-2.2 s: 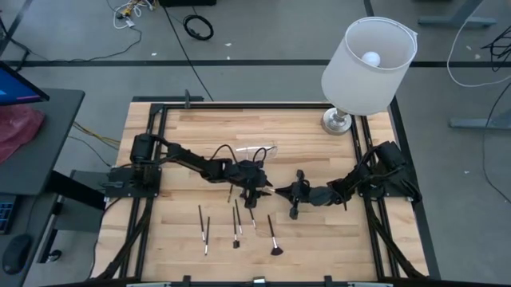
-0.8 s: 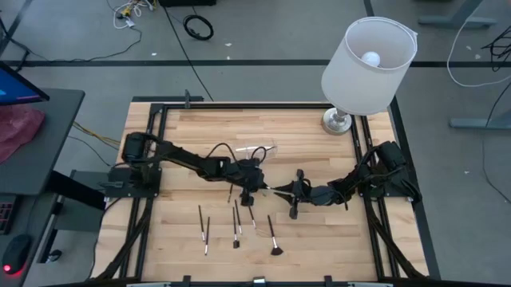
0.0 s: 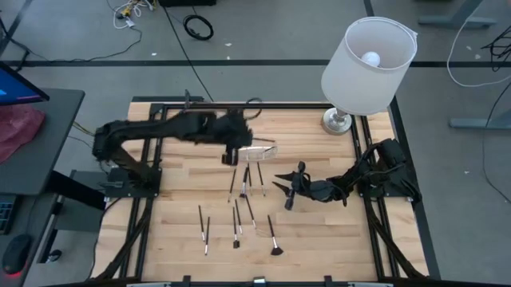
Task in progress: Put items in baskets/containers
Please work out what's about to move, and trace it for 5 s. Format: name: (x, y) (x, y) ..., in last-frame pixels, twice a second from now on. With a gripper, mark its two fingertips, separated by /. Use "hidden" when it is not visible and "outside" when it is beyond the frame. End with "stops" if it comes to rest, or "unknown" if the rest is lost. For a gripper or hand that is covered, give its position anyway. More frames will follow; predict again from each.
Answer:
thin makeup brush: (259, 140) (263, 137) (262, 147) hidden hidden hidden hidden hidden (257, 157) (256, 155) (262, 151)
robot's left gripper: (247, 137)/(247, 138) (252, 133)/(252, 133) (253, 133)/(253, 134) (252, 143)/(252, 143) (248, 154)/(248, 155) (252, 153)/(252, 153) (255, 153)/(253, 156) (262, 156)/(261, 159) (241, 137)/(241, 137) (219, 145)/(219, 145) (219, 160)/(219, 160)
robot's right gripper: (272, 182)/(274, 176) (272, 185)/(275, 180) (274, 186)/(276, 180) (274, 186)/(277, 181) (275, 186)/(277, 181) (275, 186)/(278, 181) (275, 186)/(277, 181) (275, 186)/(277, 181) (267, 186)/(267, 186) (262, 169)/(262, 169) (266, 157)/(266, 157)

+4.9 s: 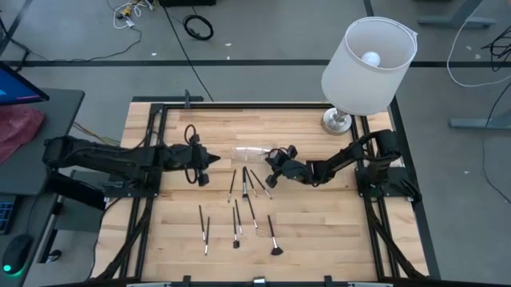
thin makeup brush: (261, 184) (261, 184) (261, 184) (261, 184) (261, 184) (261, 184) (258, 183) (260, 170) (267, 137) (277, 142) hidden
robot's right gripper: (265, 159)/(265, 159) (261, 167)/(261, 167) (263, 185)/(263, 185) (263, 190)/(264, 189) (262, 192)/(265, 188) (263, 194)/(267, 189) (265, 190)/(265, 190) (262, 173)/(262, 173) (276, 140)/(276, 139) (286, 148)/(286, 148) (285, 145)/(285, 145)

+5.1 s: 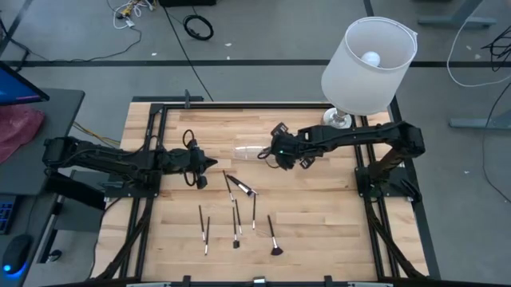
thin makeup brush: (244, 185) (244, 185) (244, 185) (244, 185) (244, 185) (244, 185) (244, 185) (244, 185) (244, 185) (244, 182) (246, 173)
fan makeup brush: (273, 235) (273, 235) (273, 235) (273, 235) (273, 235) (273, 235) (273, 235) (275, 234) (278, 225) (276, 213) (274, 204)
robot's right gripper: (285, 145)/(284, 144) (275, 141)/(274, 139) (272, 139)/(270, 135) (258, 176)/(258, 171) (257, 194)/(259, 187) (261, 214)/(260, 205) (269, 218)/(271, 211) (267, 221)/(270, 214) (268, 217)/(269, 213) (262, 198)/(262, 196) (255, 190)/(257, 185)

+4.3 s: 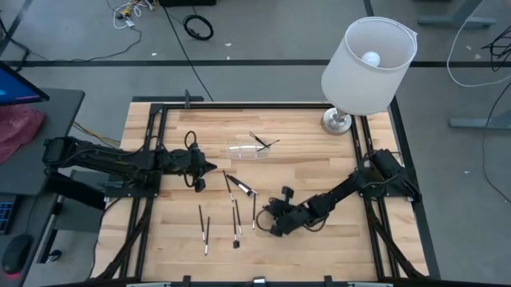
thin makeup brush: (244, 185) (245, 177) (247, 168) (248, 162) (248, 160) (248, 160) (248, 160) (248, 160) (248, 162) (248, 165) (248, 172)
fan makeup brush: (277, 216) (275, 208) (273, 200) (272, 192) (274, 190) (274, 190) (269, 175) (263, 155) (258, 144) (256, 146) (253, 146)
robot's left gripper: (217, 167)/(217, 167) (217, 167)/(217, 167) (217, 167)/(217, 167) (217, 167)/(217, 167) (217, 167)/(217, 167) (224, 176)/(224, 176) (224, 171)/(224, 171) (221, 173)/(221, 173) (220, 172)/(220, 172) (220, 169)/(220, 169) (219, 165)/(219, 166)
robot's right gripper: (267, 207)/(267, 205) (256, 188)/(256, 186) (257, 196)/(259, 188) (269, 196)/(271, 187) (273, 193)/(275, 187) (271, 191)/(271, 190) (264, 168)/(265, 167) (260, 137)/(260, 136) (258, 144)/(257, 144) (255, 149)/(253, 148) (257, 145)/(253, 143)

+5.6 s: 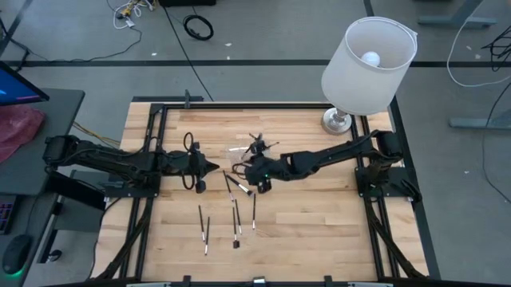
thin makeup brush: (248, 174) (248, 174) (248, 174) (248, 174) (248, 174) (248, 174) (249, 171) (252, 168) (271, 153) (274, 152) (270, 154)
robot's left gripper: (219, 167)/(219, 167) (218, 170)/(218, 170) (217, 170)/(217, 171) (217, 169)/(217, 170) (218, 165)/(219, 170) (217, 165)/(218, 171) (218, 172)/(218, 178) stops
robot's right gripper: (246, 166)/(245, 160) (258, 180)/(258, 174) (265, 178)/(265, 172) (264, 179)/(264, 173) (254, 182)/(256, 172) (255, 179)/(257, 170) (258, 176)/(258, 176) (258, 172)/(258, 172) (279, 148)/(279, 147) (281, 149)/(281, 149) (272, 145)/(272, 145)

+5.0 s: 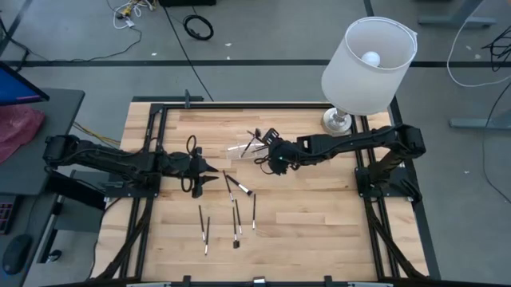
thin makeup brush: (270, 154) (268, 151) hidden hidden (257, 143) stops
thin makeup brush: (239, 217) (239, 217) (239, 217) (239, 217) (239, 217) (239, 217) (239, 217) (239, 217) (250, 218) stops
thin makeup brush: (208, 236) (208, 236) (208, 236) (208, 236) (208, 236) (208, 236) (210, 236) (227, 231) (236, 229) stops
thin makeup brush: (202, 223) (202, 223) (202, 223) (202, 223) (202, 223) (202, 223) (203, 224) (211, 218) (220, 212) (223, 209) (223, 208)
robot's left gripper: (218, 171)/(219, 177) (218, 171)/(219, 177) (218, 171)/(219, 177) (218, 174)/(218, 180) (211, 204)/(208, 210) (203, 217)/(199, 223) (204, 221)/(200, 226) (212, 218)/(211, 218) (224, 209)/(223, 212) (225, 204)/(224, 213) (226, 208)/(226, 208)
robot's right gripper: (272, 145)/(272, 145) (273, 141)/(273, 141) (263, 144)/(260, 142) (259, 143)/(257, 139) (249, 188)/(249, 181) (245, 196)/(245, 189) (239, 195)/(239, 188) (239, 195)/(239, 188) (243, 196)/(243, 189) (240, 195)/(241, 188) (238, 203)/(238, 196)

